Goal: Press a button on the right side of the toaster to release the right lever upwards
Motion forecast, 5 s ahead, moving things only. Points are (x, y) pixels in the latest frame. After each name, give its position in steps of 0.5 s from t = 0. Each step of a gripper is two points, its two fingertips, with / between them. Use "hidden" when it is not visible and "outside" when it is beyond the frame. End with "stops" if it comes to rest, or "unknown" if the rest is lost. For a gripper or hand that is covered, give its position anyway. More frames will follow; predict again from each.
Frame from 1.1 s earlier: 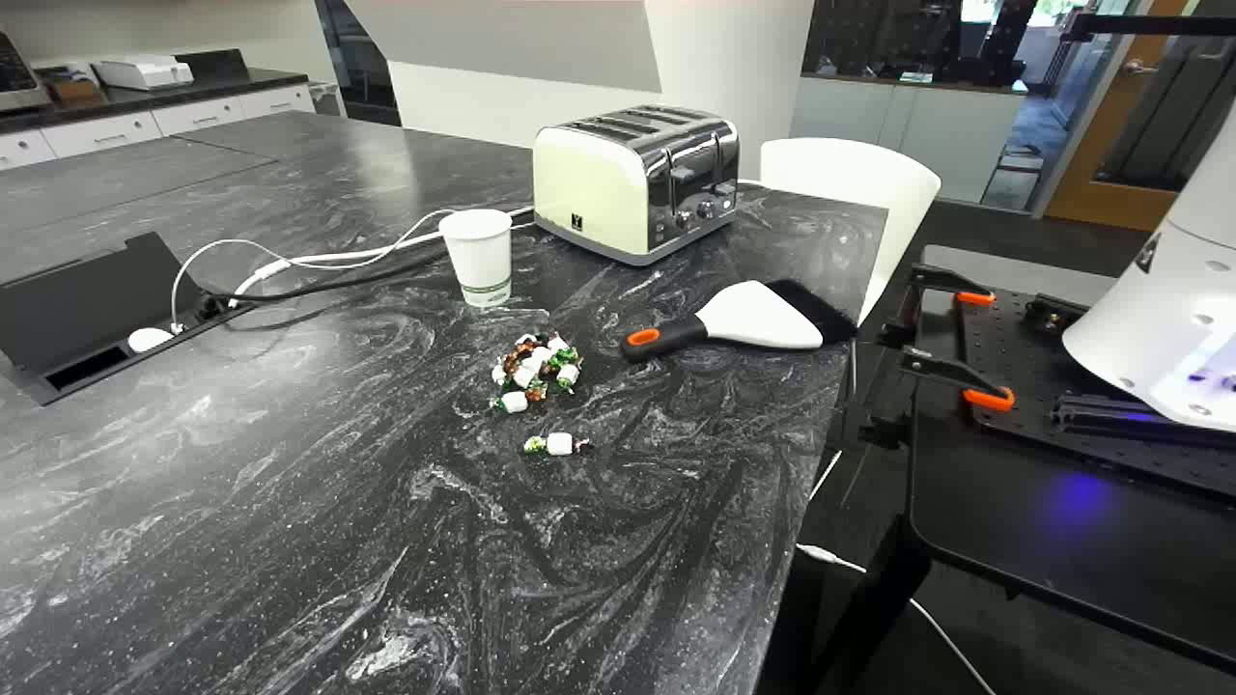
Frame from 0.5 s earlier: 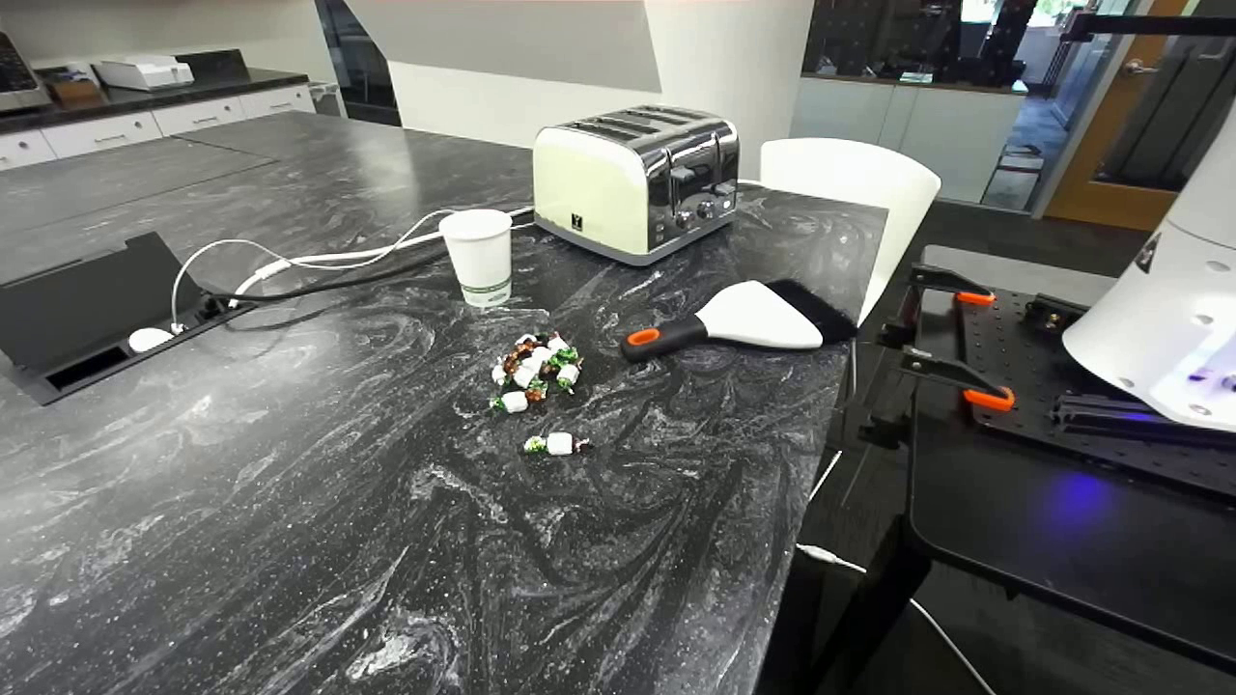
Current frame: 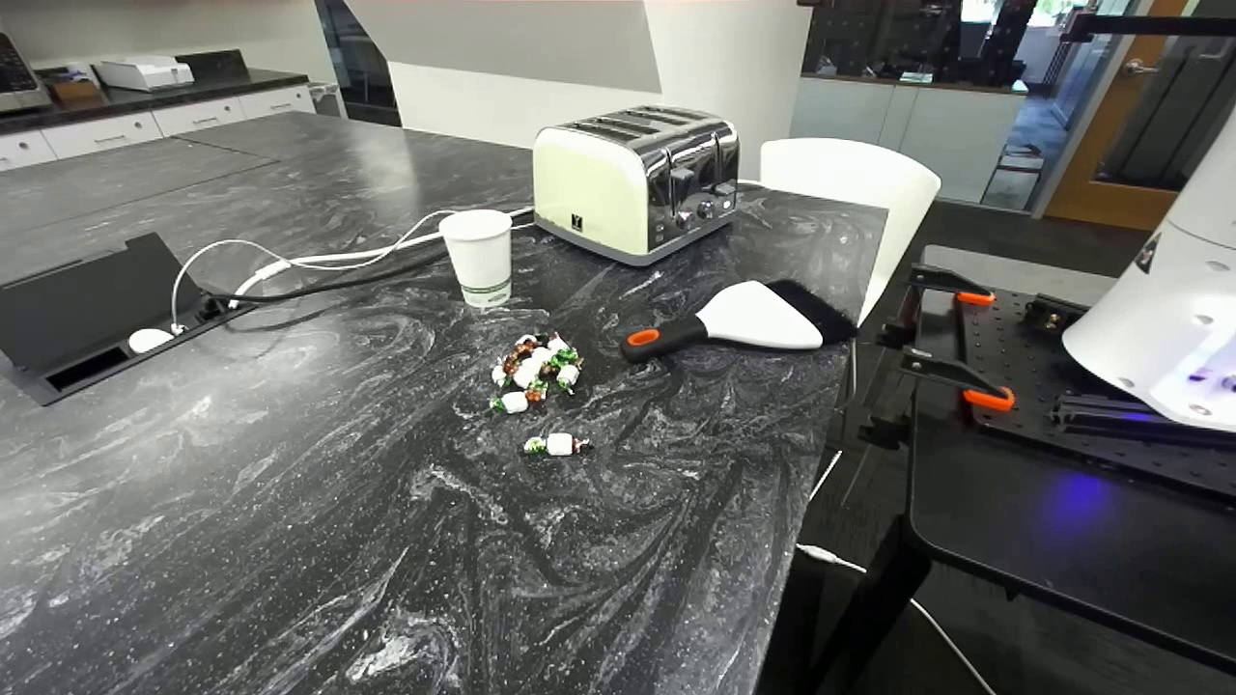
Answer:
gripper: (849, 16)/(806, 7) (827, 77)/(776, 75) (835, 135)/(782, 136) (833, 129)/(780, 129) (810, 162)/(781, 160) (769, 194)/(768, 194) (757, 213)/(757, 213) (767, 213)/(766, 213) stops

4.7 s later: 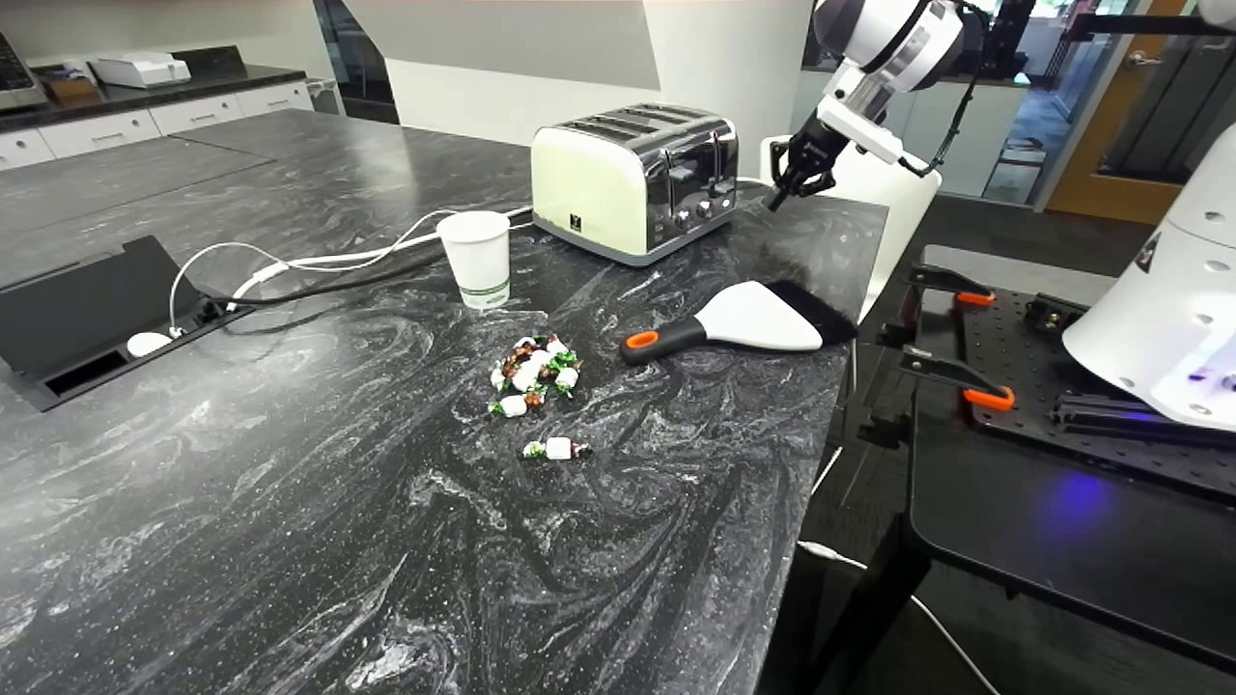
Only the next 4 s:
black toaster lever: (724, 187) (724, 187) (724, 187) (724, 187) (724, 187) (725, 166) (726, 154) stops
gripper: (774, 210)/(774, 210) (763, 210)/(763, 209) (752, 213)/(752, 213) (742, 210)/(742, 210) (731, 205)/(731, 205) (733, 211)/(733, 211) (754, 192)/(754, 191) (789, 169)/(789, 169) (783, 125)/(782, 125)

